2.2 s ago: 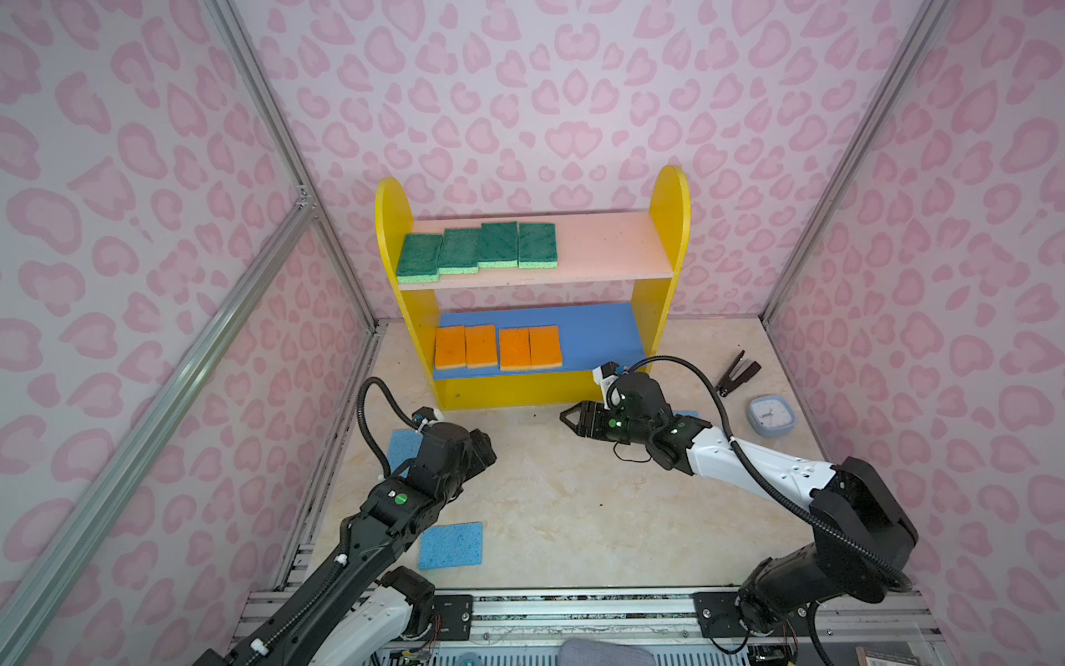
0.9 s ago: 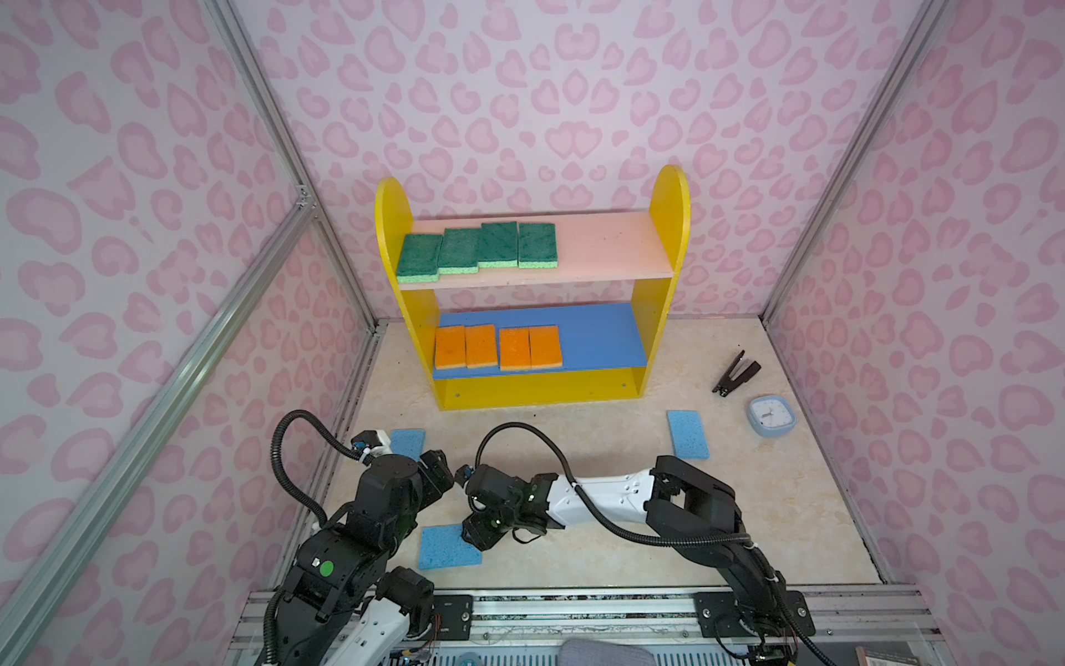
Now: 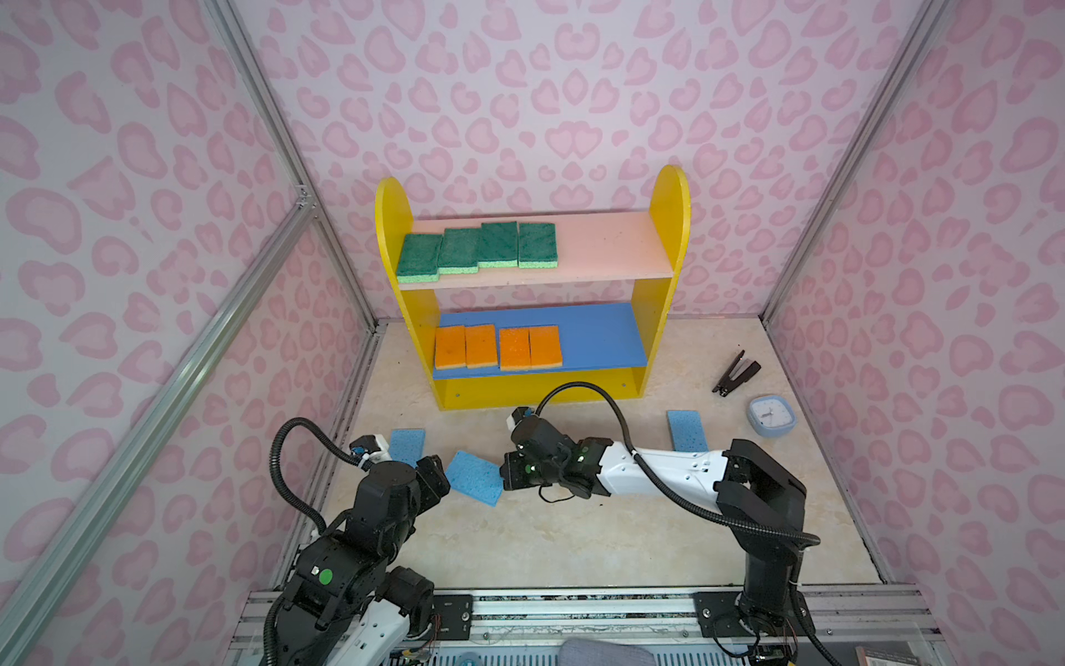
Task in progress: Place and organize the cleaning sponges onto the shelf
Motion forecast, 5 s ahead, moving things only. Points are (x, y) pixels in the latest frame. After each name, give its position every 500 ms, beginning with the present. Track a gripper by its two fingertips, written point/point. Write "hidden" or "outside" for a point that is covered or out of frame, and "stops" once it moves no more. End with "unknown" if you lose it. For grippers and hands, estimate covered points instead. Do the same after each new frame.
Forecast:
blue sponge: (474, 478) (506, 440) (514, 431) (512, 423) (523, 410) (529, 401) (535, 402) (525, 418) (503, 424) (480, 402) (465, 393)
robot's left gripper: (403, 479)/(438, 458) (466, 470)/(492, 455) (489, 439)/(508, 428) (503, 411)/(504, 410) (514, 398)/(515, 397) (522, 388)/(523, 387) (523, 385)/(525, 384) (476, 424)/(503, 406) (426, 460)/(463, 438) (414, 465)/(454, 443) (415, 467)/(455, 447)
robot's right gripper: (501, 471)/(501, 471) (545, 435)/(545, 435) (544, 436)/(545, 436) (538, 429)/(549, 433) (564, 416)/(575, 420) (555, 417)/(560, 421) (554, 412)/(555, 412) (559, 455)/(559, 456) (515, 437)/(515, 437) (487, 414)/(487, 414) (469, 405)/(469, 405)

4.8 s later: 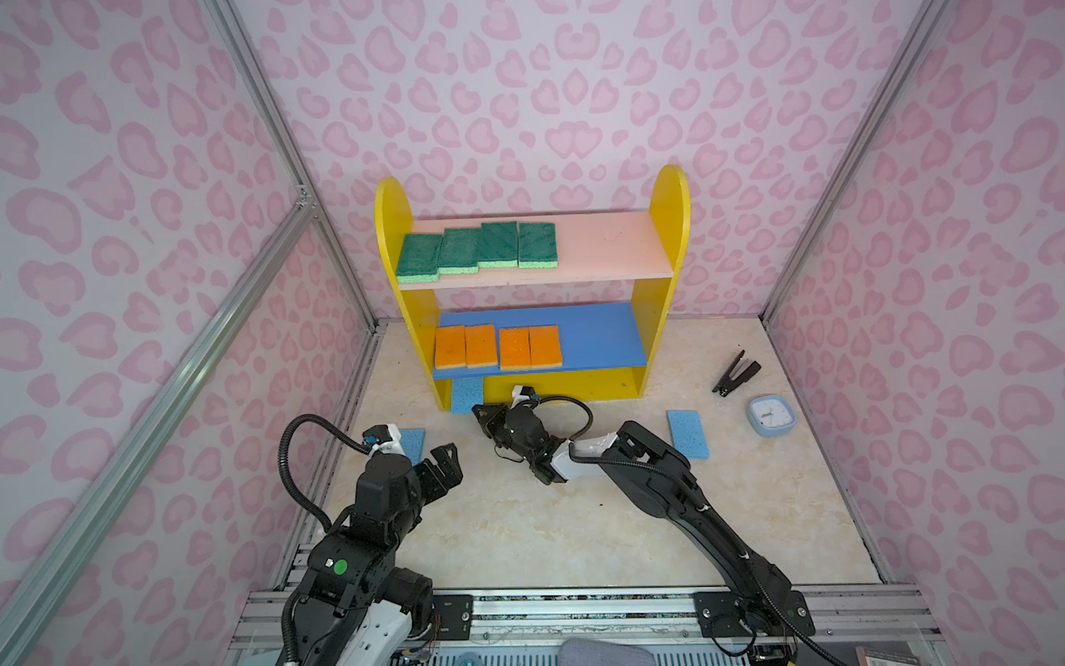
blue sponge: (403, 453) (403, 453) (403, 453) (403, 453) hidden hidden (404, 455) (410, 450) (467, 444) (531, 432) (562, 422)
robot's left gripper: (414, 467)/(454, 446) (417, 467)/(457, 448) (417, 467)/(458, 448) (417, 468)/(458, 446) (422, 480)/(453, 459) (394, 479)/(416, 453) (394, 474)/(410, 454) (404, 461)/(405, 460) (456, 450)/(458, 449) (531, 443)/(533, 442) (551, 427)/(552, 427)
robot's right gripper: (474, 407)/(474, 407) (465, 400)/(465, 401) (460, 394)/(467, 405) (469, 408)/(481, 421) (510, 419)/(524, 429) (574, 409)/(586, 418) (581, 407)/(591, 417) (584, 402)/(594, 412) (599, 401)/(610, 409) (618, 414)/(632, 420) (610, 415)/(617, 420)

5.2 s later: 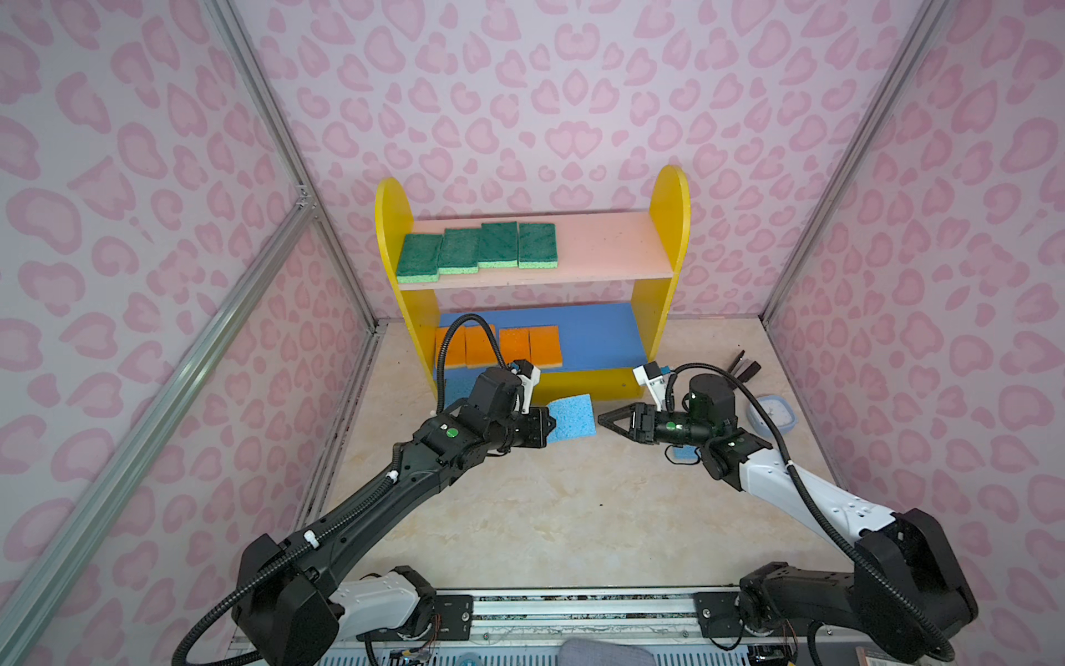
blue sponge: (567, 420) (569, 423) (571, 425) (570, 427) (566, 429) (567, 427) (567, 424) (568, 424) (566, 428) (558, 430) (543, 415)
robot's left gripper: (554, 423)/(556, 423) (557, 427)/(559, 427) (557, 429)/(559, 429) (557, 429)/(559, 429) (552, 432)/(554, 433) (553, 423)/(555, 424) (555, 425)/(556, 426) (554, 422)/(556, 423) (518, 423)/(556, 427) (456, 460)/(496, 444) (426, 489)/(460, 461)
robot's right gripper: (600, 418)/(606, 421) (593, 405)/(599, 408) (587, 396)/(590, 398) (589, 398)/(592, 401) (589, 411)/(594, 412) (592, 409)/(596, 412) (588, 402)/(590, 405) (586, 406)/(587, 407) (591, 418)/(592, 418) (582, 435)/(582, 436) (562, 418)/(562, 418)

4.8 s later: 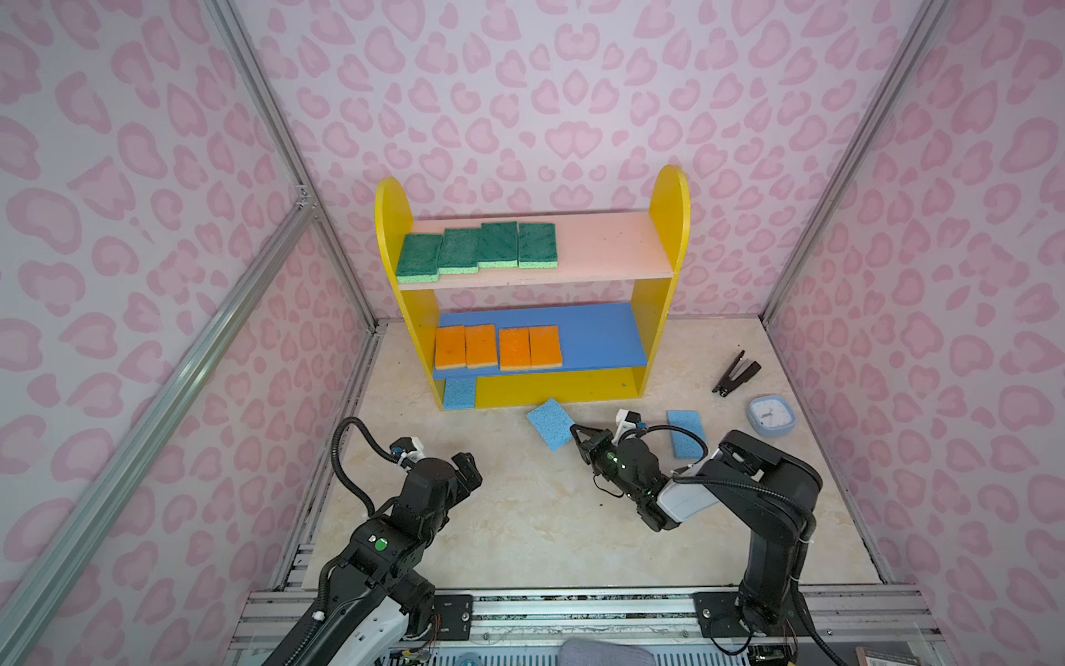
blue sponge: (553, 425) (527, 400) (513, 386) (498, 383) (491, 383) stops
robot's left gripper: (435, 480)/(471, 456) (414, 500)/(444, 469) (417, 507)/(447, 475) (426, 504)/(456, 474) (427, 503)/(457, 473) (426, 503)/(456, 473) (424, 501)/(456, 471) (437, 494)/(475, 474) (473, 480)/(515, 471) (524, 462)/(566, 460) (544, 456)/(582, 452)
robot's right gripper: (573, 426)/(573, 427) (545, 405)/(546, 405) (527, 393)/(527, 393) (508, 384)/(508, 385) (501, 387)/(502, 390) (492, 385)/(496, 399) (498, 394)/(507, 411) (507, 411)/(521, 426) (544, 438)/(558, 449) (638, 421)/(652, 432) (709, 453)/(721, 471)

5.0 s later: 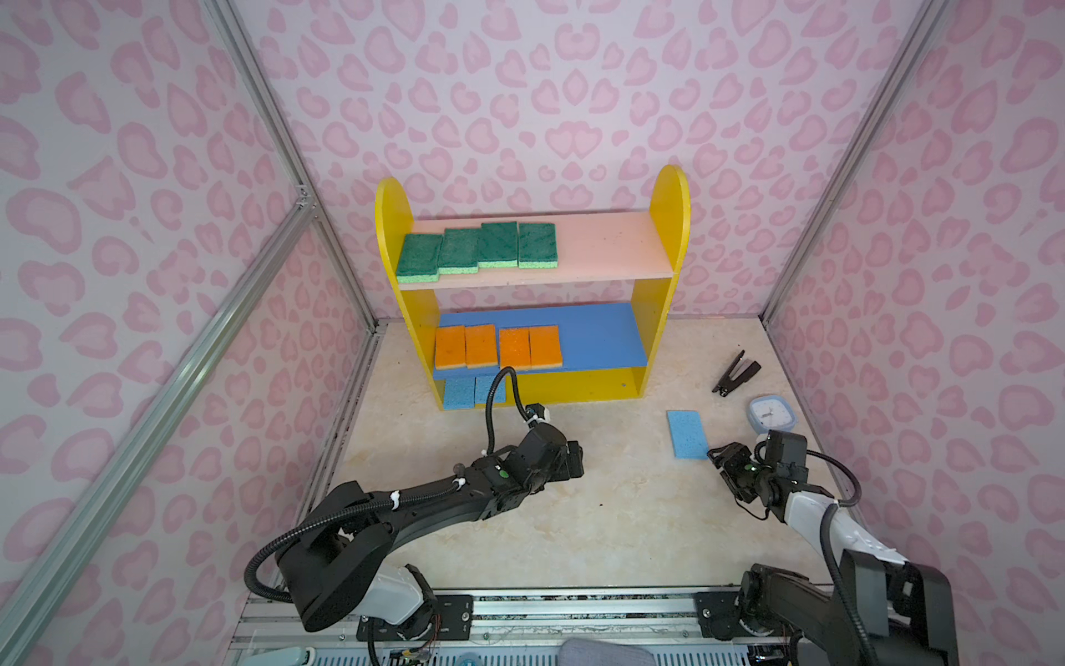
blue sponge: (687, 433) (687, 433) (687, 433) (684, 432) (671, 433) (651, 440) (643, 447) (638, 444) (631, 441) (608, 433) (573, 413)
robot's left gripper: (544, 456)/(582, 452) (540, 461)/(577, 455) (528, 466)/(565, 459) (518, 468)/(555, 460) (491, 469)/(526, 456) (477, 476)/(511, 461) (476, 479)/(509, 464) (475, 481)/(509, 466) (473, 481)/(507, 465) (463, 484)/(496, 466) (453, 494)/(484, 473)
robot's right gripper: (709, 453)/(721, 471) (700, 452)/(709, 467) (703, 445)/(710, 456) (702, 451)/(703, 451) (691, 441)/(692, 442) (674, 444)/(675, 445) (658, 452)/(673, 462) (647, 457)/(664, 466) (653, 460)/(653, 461) (629, 453)/(629, 453) (585, 418)/(585, 419)

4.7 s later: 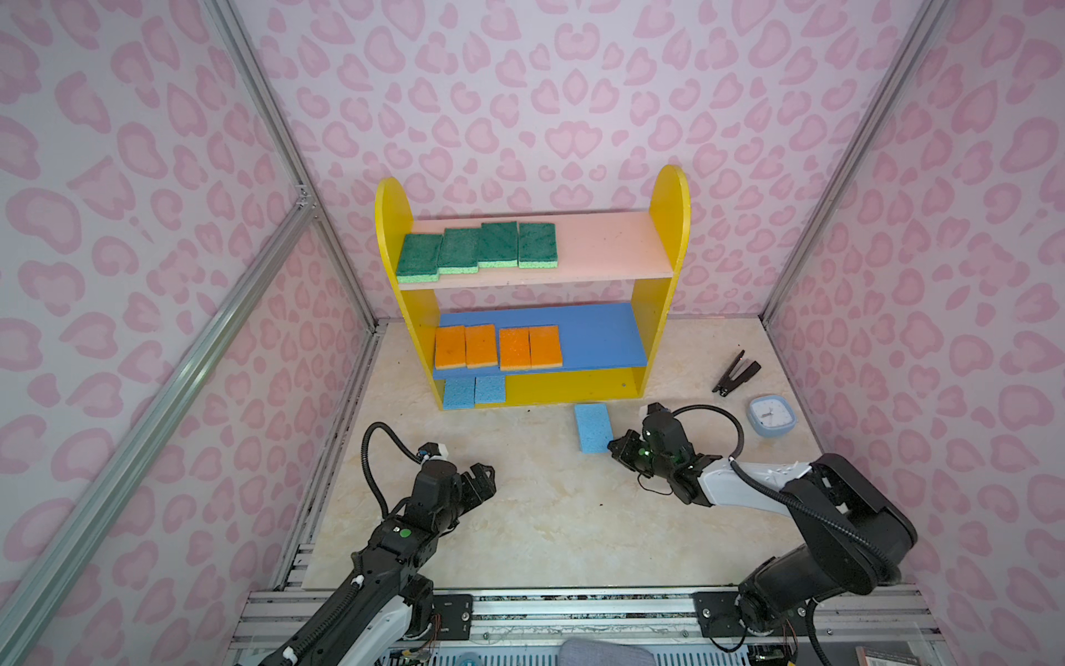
blue sponge: (592, 428) (560, 404) (532, 384) (521, 383) stops
robot's right gripper: (610, 444)/(611, 445) (570, 407)/(571, 407) (543, 394)/(543, 394) (533, 394)/(534, 394) (530, 392)/(531, 393) (532, 393)/(532, 393) (530, 393)/(531, 393) (533, 394)/(534, 395) (529, 392)/(534, 395) (525, 394)/(542, 405) (537, 396)/(561, 407)

